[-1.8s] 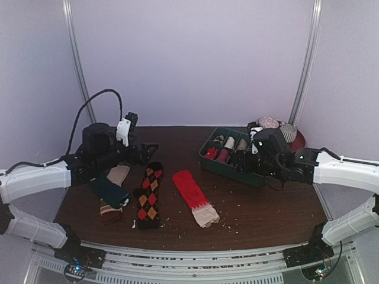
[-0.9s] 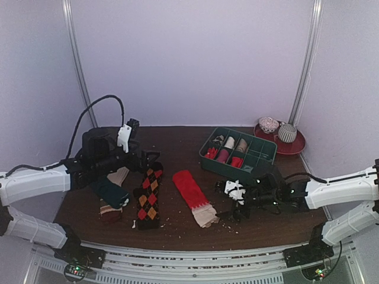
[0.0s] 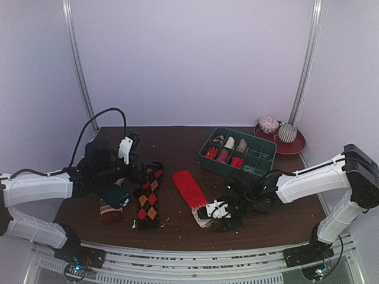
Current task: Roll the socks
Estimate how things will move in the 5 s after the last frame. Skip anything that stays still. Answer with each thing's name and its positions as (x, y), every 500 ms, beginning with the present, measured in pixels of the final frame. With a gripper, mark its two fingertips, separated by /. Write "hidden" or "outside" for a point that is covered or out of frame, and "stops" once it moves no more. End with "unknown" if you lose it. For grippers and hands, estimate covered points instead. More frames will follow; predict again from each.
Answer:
red sock with beige cuff: (195, 198) (195, 198) (196, 197) (198, 205) (198, 205) (199, 205) (199, 204) (196, 202) stops
left gripper: (160, 166)/(159, 168) (160, 166)/(159, 169) (157, 173)/(156, 176) (160, 195)/(163, 218) (182, 211)/(187, 241) (193, 217)/(195, 240) (195, 222)/(196, 232) (194, 225)/(195, 228) (195, 226)/(195, 228) (196, 226)/(195, 228) (192, 223)/(190, 226)
right gripper: (211, 218)/(214, 230) (208, 216)/(215, 225) (202, 221)/(205, 224) (198, 228)/(200, 230) (198, 228)/(200, 230) (198, 227)/(201, 229) (199, 227)/(202, 229) (202, 221)/(205, 223) (201, 220)/(205, 226) (200, 222)/(203, 231) (199, 224)/(201, 229)

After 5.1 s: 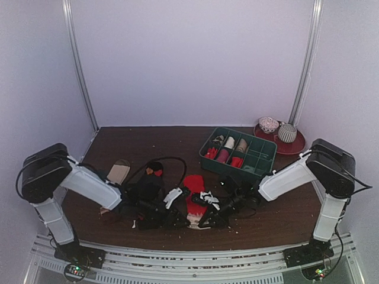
red sock with beige cuff: (195, 201) (204, 196) (205, 196) (205, 197) (206, 198) (206, 196) (205, 196) (205, 196) (204, 198) (203, 202) (201, 205)
left gripper: (190, 222)/(189, 225) (186, 204)/(187, 228) (193, 209)/(194, 226) (198, 214)/(199, 224) (202, 217)/(202, 221) (205, 216)/(204, 218) (206, 215)/(205, 217) (206, 215)/(204, 218) (197, 214)/(198, 220) (185, 212)/(187, 224) (175, 210)/(179, 228)
right gripper: (198, 225)/(201, 227) (202, 215)/(205, 217) (203, 216)/(205, 218) (204, 217)/(206, 219) (205, 218)/(207, 220) (208, 206)/(211, 208) (209, 207)/(212, 212) (210, 215)/(212, 224) (206, 220)/(209, 227) (201, 222)/(204, 227) (197, 225)/(199, 227)

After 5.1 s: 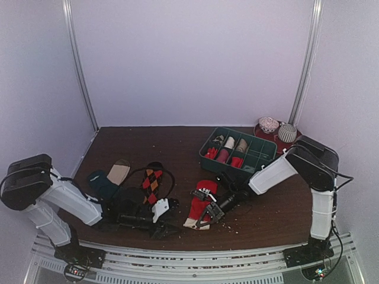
red sock with beige cuff: (201, 205) (202, 207) (203, 208) (202, 206) (203, 204) (204, 204) (203, 205) (198, 211) stops
left gripper: (178, 209)/(181, 230) (191, 218)/(192, 234) (197, 225)/(197, 231) (199, 224)/(198, 228) (201, 222)/(199, 225) (202, 222)/(200, 225) (199, 221)/(197, 225) (189, 214)/(191, 224) (188, 217)/(191, 232) (191, 224)/(193, 236) (191, 224)/(193, 236)
right gripper: (197, 225)/(199, 227) (198, 227)/(200, 229) (202, 226)/(204, 228) (208, 219)/(212, 220) (212, 219)/(213, 228) (211, 220)/(216, 230) (204, 223)/(210, 230) (198, 230)/(201, 233) stops

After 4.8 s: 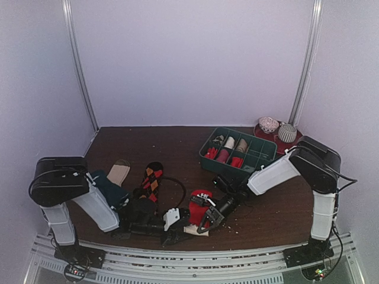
left gripper: (192, 224)/(194, 236) (189, 223)/(192, 234) (191, 225)/(193, 233) (195, 227)/(195, 231) (197, 225)/(195, 228) (197, 225)/(195, 228) (187, 215)/(185, 219) (185, 211)/(183, 216) (192, 214)/(192, 222) (198, 219)/(198, 223) (198, 217)/(197, 220)
right gripper: (198, 231)/(200, 233) (198, 231)/(200, 233) (198, 230)/(201, 232) (201, 224)/(206, 226) (206, 218)/(210, 220) (203, 222)/(203, 227) (200, 223)/(201, 226) (200, 222)/(202, 224) (200, 221)/(203, 222) (201, 220)/(204, 222) (208, 213)/(211, 216)

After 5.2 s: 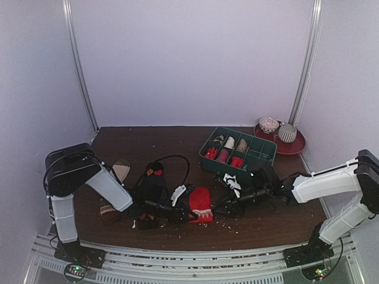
red sock with beige cuff: (200, 205) (200, 205) (197, 207) (194, 210) (197, 212) (198, 212) (201, 210) (202, 208) stops
left gripper: (198, 216)/(197, 219) (198, 217)/(197, 219) (194, 216)/(193, 219) (180, 213)/(180, 217) (182, 213)/(187, 226) (191, 216)/(195, 229) (197, 217)/(197, 223) (200, 217)/(198, 220) stops
right gripper: (211, 209)/(214, 212) (212, 214)/(209, 224) (203, 214)/(203, 221) (198, 219)/(201, 221) (200, 221)/(203, 223) (200, 221)/(203, 223) (203, 218)/(205, 220) (204, 215)/(206, 218) (206, 215)/(205, 220) (208, 214)/(204, 222) (209, 215)/(206, 222)

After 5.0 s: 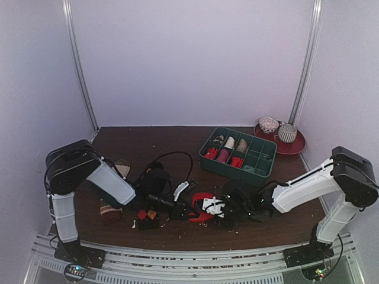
red sock with beige cuff: (202, 207) (198, 208) (196, 210) (196, 212) (197, 212) (197, 209) (197, 209) (195, 212) (192, 215) (193, 215) (195, 215)
left gripper: (200, 214)/(198, 217) (180, 215)/(181, 218) (182, 211)/(185, 222) (188, 211)/(191, 221) (194, 216)/(193, 219) (195, 213)/(194, 216) (195, 212)/(194, 215) (190, 212)/(191, 219) (184, 212)/(187, 224) (188, 214)/(190, 223) (194, 218)/(193, 221)
right gripper: (210, 215)/(206, 222) (204, 217)/(203, 220) (200, 219)/(202, 221) (199, 221)/(201, 223) (203, 219)/(206, 221) (210, 214)/(211, 219) (206, 214)/(202, 223) (201, 217)/(200, 223) (197, 221)/(199, 224) stops

